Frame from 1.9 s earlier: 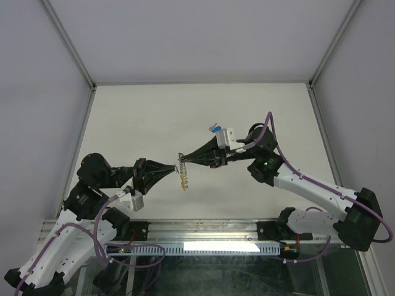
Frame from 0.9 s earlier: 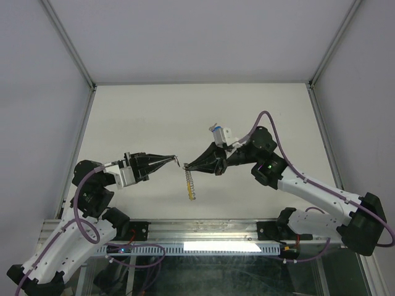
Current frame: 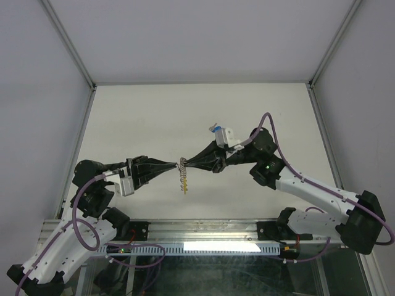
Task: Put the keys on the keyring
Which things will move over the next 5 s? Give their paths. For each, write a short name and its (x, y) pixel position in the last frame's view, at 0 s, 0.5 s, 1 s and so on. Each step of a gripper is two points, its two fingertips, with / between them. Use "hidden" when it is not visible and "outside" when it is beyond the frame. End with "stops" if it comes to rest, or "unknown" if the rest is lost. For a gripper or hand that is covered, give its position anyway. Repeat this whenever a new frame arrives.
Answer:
robot's right gripper: (184, 163)/(184, 163) (183, 165)/(183, 165) (182, 165)/(182, 165) (182, 165)/(182, 165) (181, 164)/(181, 164) (181, 164)/(181, 164) (182, 162)/(182, 162) (182, 161)/(182, 161) (182, 158)/(182, 158) (183, 156)/(183, 156) (183, 155)/(183, 155)

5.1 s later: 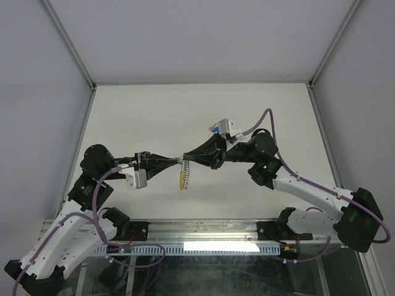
large keyring with yellow sleeve: (185, 173) (187, 169) (190, 165) (195, 165) (194, 169) (194, 177) (193, 178) (190, 181) (189, 178) stops
black-headed key: (180, 160) (180, 162) (180, 164) (179, 163) (180, 166) (180, 169) stops
robot's left gripper: (179, 161)/(179, 162) (180, 163)/(180, 164) (179, 161)/(179, 162) (178, 160)/(178, 161) (179, 163)/(179, 164) (179, 166)/(179, 167) stops
robot's right gripper: (183, 154)/(183, 154) (186, 147)/(186, 147) (190, 151)/(190, 151) (195, 153)/(195, 153) (198, 155)/(198, 155) (193, 161)/(193, 161) (190, 168)/(190, 168) (190, 170)/(190, 170) (187, 169)/(187, 169) stops

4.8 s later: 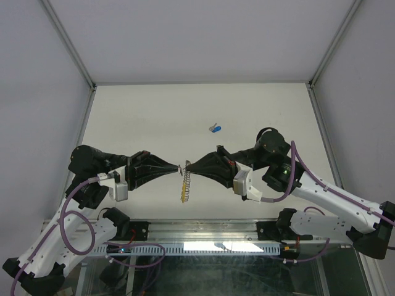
robot's left gripper: (179, 168)/(179, 169) (179, 168)/(179, 169) (179, 168)/(179, 169) (179, 168)/(179, 169) (179, 167)/(179, 168) (179, 167)/(179, 168) (179, 167)/(179, 168) (179, 167)/(179, 168) (181, 163)/(181, 164) (183, 158)/(183, 159) (184, 157)/(184, 158)

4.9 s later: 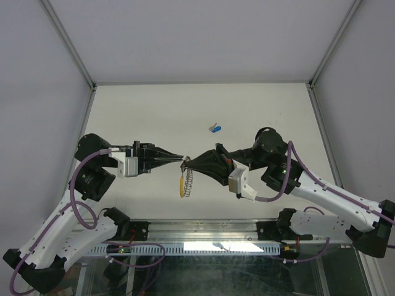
robot's left gripper: (184, 157)/(184, 158) (184, 155)/(184, 157) (179, 156)/(180, 163) (175, 159)/(176, 161) (176, 161)/(176, 163) (177, 163)/(177, 165) stops

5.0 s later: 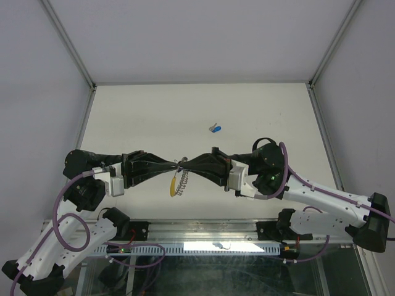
large keyring with yellow sleeve: (180, 177) (180, 178) (180, 178) (179, 178) (179, 177) (180, 177) (184, 185) (187, 187) (189, 187) (190, 184) (188, 179)
black-headed key: (178, 165) (178, 166) (177, 166) (177, 166) (178, 165) (182, 166) (185, 174) (186, 178) (187, 179) (186, 175) (185, 169)
robot's left gripper: (177, 164)/(177, 167) (177, 164)/(177, 167) (177, 164)/(177, 167) (177, 164)/(178, 167) (177, 165)/(177, 166) (182, 163)/(182, 164) (185, 175)/(185, 176) (185, 177)/(185, 178) (185, 178)/(185, 178) (184, 174)/(184, 176) (182, 167)/(183, 172)
robot's right gripper: (179, 166)/(179, 166) (180, 167)/(180, 167) (178, 167)/(178, 167) (177, 167)/(177, 167) (177, 165)/(177, 165) (182, 163)/(182, 163) (186, 175)/(186, 175) (186, 176)/(187, 174) (190, 177)/(190, 177) (190, 174)/(190, 174) (188, 169)/(189, 169)

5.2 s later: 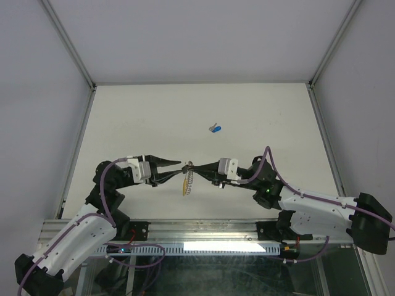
robot's left gripper: (181, 162)/(183, 169) (184, 164)/(185, 169) (186, 167)/(186, 168) (185, 165)/(186, 167) (180, 163)/(181, 169) (184, 168)/(184, 173) (186, 168)/(186, 173) (187, 171)/(187, 172) (185, 170)/(185, 171) (184, 166)/(184, 167) (183, 169)/(183, 170)
robot's right gripper: (188, 167)/(188, 167) (188, 167)/(188, 167) (188, 167)/(188, 167) (186, 165)/(186, 165) (188, 167)/(188, 167) (188, 172)/(188, 171) (188, 173)/(188, 173) (187, 172)/(187, 172) (190, 175)/(191, 171) (191, 169)/(192, 164) (186, 172)/(188, 165)

